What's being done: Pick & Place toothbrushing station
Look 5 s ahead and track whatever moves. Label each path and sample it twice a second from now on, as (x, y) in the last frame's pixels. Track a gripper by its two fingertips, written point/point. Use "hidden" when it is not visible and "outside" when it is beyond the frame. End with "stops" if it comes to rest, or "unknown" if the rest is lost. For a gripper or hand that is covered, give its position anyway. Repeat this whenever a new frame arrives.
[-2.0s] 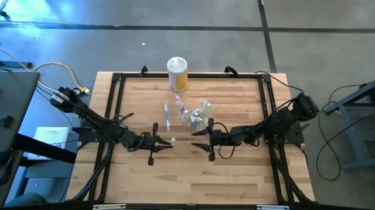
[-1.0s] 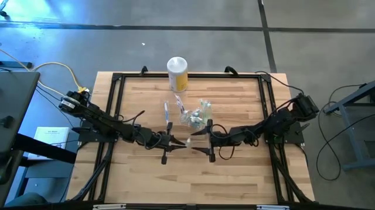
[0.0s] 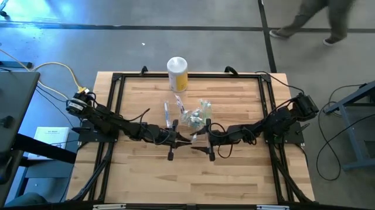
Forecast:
wrapped green-white toothbrush: (193, 139) (195, 138) (195, 138) (198, 136) (205, 131) (206, 124) (206, 117) (206, 114) (205, 113) stops
robot's left gripper: (192, 143)/(192, 143) (194, 141)/(194, 141) (194, 140)/(194, 141) (194, 135)/(194, 142) (191, 134)/(191, 141) (191, 134)/(191, 141) (189, 134)/(189, 141) (186, 132)/(186, 139) (183, 131)/(183, 138) (171, 123)/(171, 130) (166, 114)/(167, 121)
robot's right gripper: (191, 147)/(190, 136) (191, 146)/(190, 138) (191, 142)/(191, 141) (192, 141)/(192, 141) (201, 134)/(201, 134) (207, 127)/(207, 127) (204, 118)/(204, 117) (205, 117)/(205, 116) (203, 124)/(205, 120) (206, 126)/(208, 122) (209, 144)/(210, 139)

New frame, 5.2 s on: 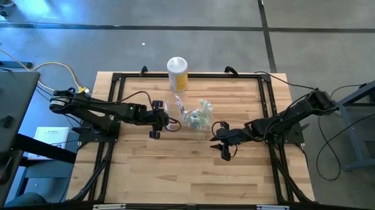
wrapped blue-white toothbrush: (168, 116) (168, 116) (168, 116) (168, 116) (167, 117) (167, 119) (165, 128) (164, 137) (168, 132) (175, 119) (182, 110)
robot's left gripper: (167, 116)/(167, 122) (168, 119)/(162, 128) (171, 116)/(165, 124) (170, 118)/(165, 126) (168, 120)/(162, 127) (162, 125)/(161, 126) (161, 130)/(161, 130) (161, 137)/(161, 137) (175, 138)/(174, 138) (177, 120)/(177, 120) (182, 111)/(182, 112)

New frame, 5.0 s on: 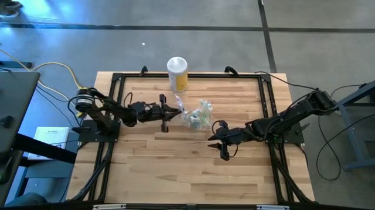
robot's left gripper: (182, 111)/(182, 112) (187, 110)/(187, 111) (187, 113)/(188, 113) (187, 113)/(188, 116) (188, 114)/(188, 119) (187, 112)/(188, 118) (187, 113)/(188, 119) (188, 114)/(188, 123) (188, 113)/(188, 125) (188, 114)/(187, 126) (186, 113)/(187, 123)

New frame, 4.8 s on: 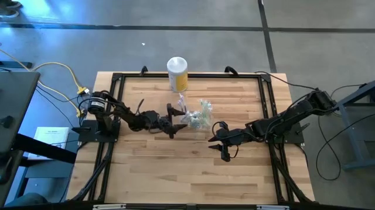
robot's left gripper: (187, 115)/(187, 125) (186, 112)/(187, 122) (183, 112)/(185, 121) (176, 119)/(178, 129) (164, 126)/(163, 139) (153, 119)/(151, 133) (150, 137)/(147, 142) (148, 141)/(148, 142) (149, 140)/(149, 140) (148, 136)/(148, 136) (145, 133)/(145, 133)
robot's right gripper: (208, 147)/(208, 142) (208, 147)/(208, 142) (208, 147)/(208, 142) (209, 148)/(209, 143) (206, 149)/(206, 144) (211, 147)/(211, 146) (219, 147)/(219, 147) (223, 147)/(223, 147) (223, 149)/(223, 149) (231, 147)/(231, 147) (231, 141)/(231, 141)

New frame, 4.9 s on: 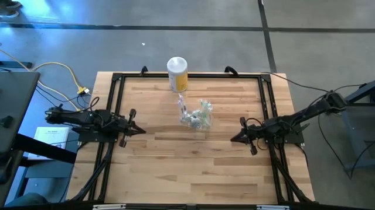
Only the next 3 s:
robot's right gripper: (230, 140)/(230, 140) (234, 137)/(234, 137) (235, 130)/(235, 130) (236, 128)/(236, 128) (236, 127)/(236, 127) stops

